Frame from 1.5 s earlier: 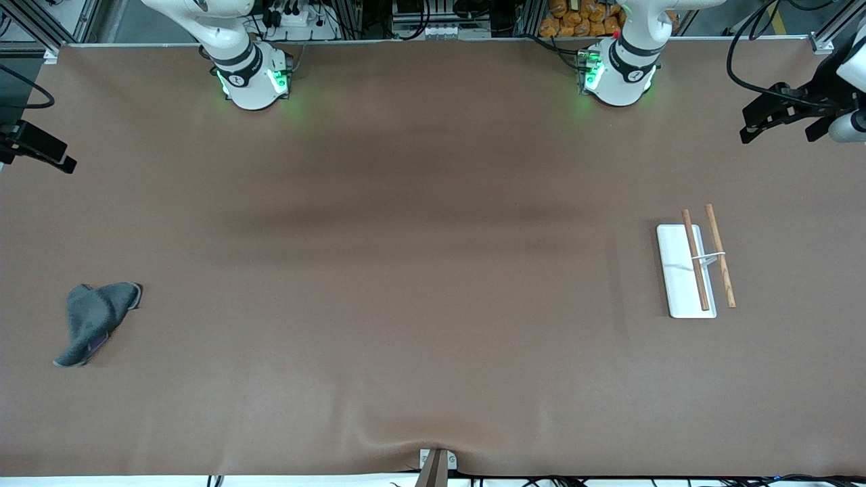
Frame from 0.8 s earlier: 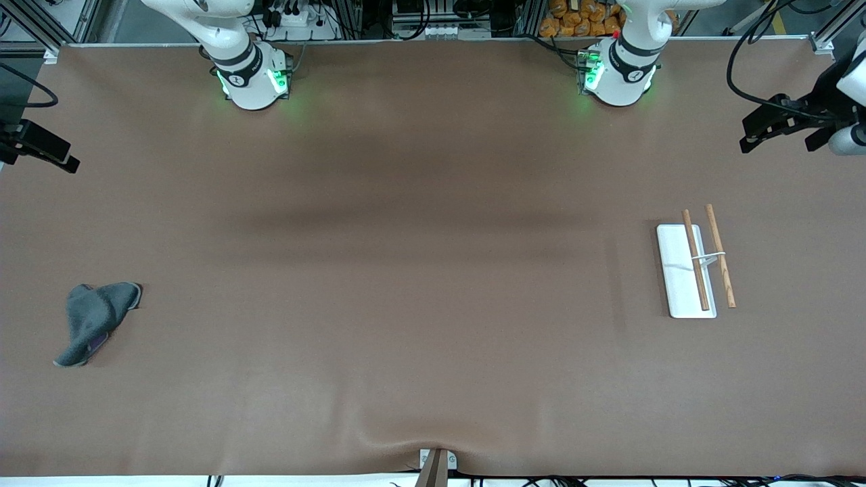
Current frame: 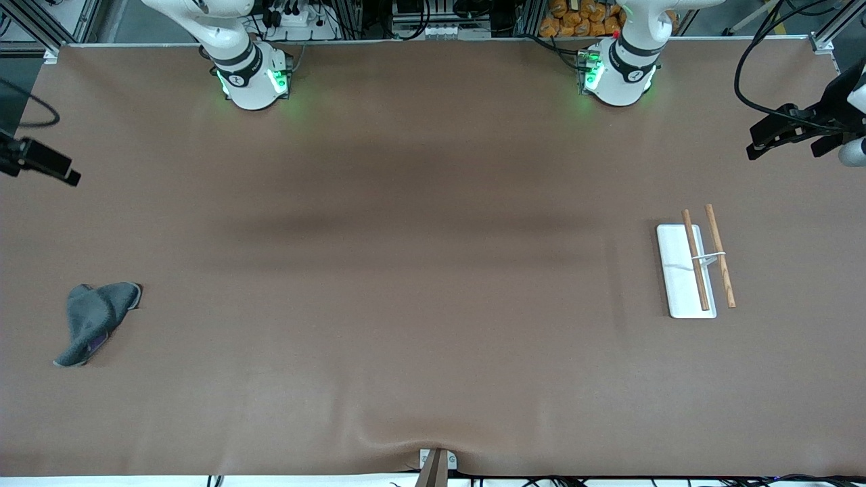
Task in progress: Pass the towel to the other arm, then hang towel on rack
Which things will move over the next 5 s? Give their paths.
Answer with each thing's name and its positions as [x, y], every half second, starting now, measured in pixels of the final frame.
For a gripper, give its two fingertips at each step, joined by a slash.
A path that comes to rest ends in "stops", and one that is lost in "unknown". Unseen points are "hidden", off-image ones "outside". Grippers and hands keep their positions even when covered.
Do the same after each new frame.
grey and purple towel: [96, 319] [96, 319] [96, 319] [96, 319] [96, 319] [96, 319] [109, 316] [122, 312] [194, 306] [350, 285] [477, 255]
robot's left gripper: [751, 155]/[810, 152] [751, 156]/[809, 152] [749, 157]/[808, 153] [748, 158]/[806, 155] [746, 159]/[804, 156] [743, 161]/[801, 157] [742, 161]/[799, 158] [741, 161]/[798, 158] [738, 164]/[795, 161] [723, 182]/[778, 180] [688, 191]/[738, 188]
robot's right gripper: [21, 172]/[76, 181] [15, 230]/[57, 246] [19, 273]/[51, 292] [34, 322]/[63, 340] [51, 340]/[79, 356] [65, 348]/[77, 355] [67, 350]/[67, 351] [65, 329]/[66, 330] [155, 317]/[157, 317] [321, 289]/[322, 289] [479, 247]/[481, 246]

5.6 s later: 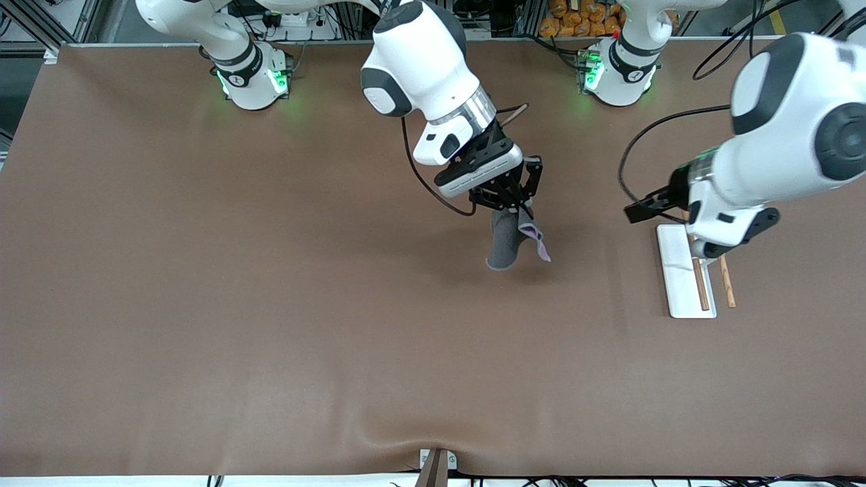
grey and purple towel: [513, 237] [513, 233] [517, 230] [518, 229] [517, 229] [517, 230] [523, 229] [586, 258] [622, 252] [674, 248] [683, 240]
robot's left gripper: [628, 212]/[669, 188] [592, 236]/[624, 207] [558, 280]/[581, 245] [524, 272]/[547, 238] [533, 253]/[553, 227] [538, 243]/[546, 232] [546, 236]/[547, 235] [593, 232]/[594, 232] [645, 228]/[646, 228] [700, 224]/[701, 223] [725, 220]/[726, 220]
robot's right gripper: [529, 219]/[530, 218] [533, 216]/[534, 216] [538, 214]/[539, 214] [539, 213]/[540, 212] [539, 213]/[540, 212] [539, 213]/[540, 213] [539, 213]/[540, 213] [527, 218]/[552, 207] [486, 236]/[535, 218] [335, 302]/[387, 294] [154, 283]/[209, 285]

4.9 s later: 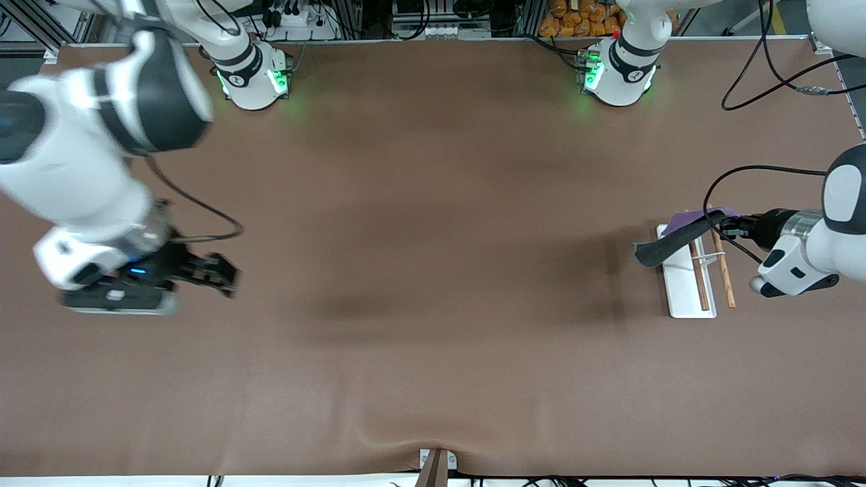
grey and purple towel: [679, 238] [695, 244] [705, 247] [709, 248] [706, 250] [701, 251] stops
robot's left gripper: [721, 220]/[723, 220] [746, 225]/[747, 225] [768, 237]/[769, 237] [783, 240]/[784, 240] [776, 240]/[788, 242] [772, 240]/[808, 245] [787, 232]/[826, 237] [787, 216]/[834, 216] [805, 197]/[858, 197] [810, 196]/[864, 196] [784, 173]/[842, 174]
robot's right gripper: [180, 294]/[234, 295] [79, 212]/[136, 217] [48, 166]/[105, 171] [15, 134]/[76, 134] [27, 133]/[81, 139] [28, 138]/[82, 143] [29, 140]/[84, 144] [21, 143]/[77, 146] stops

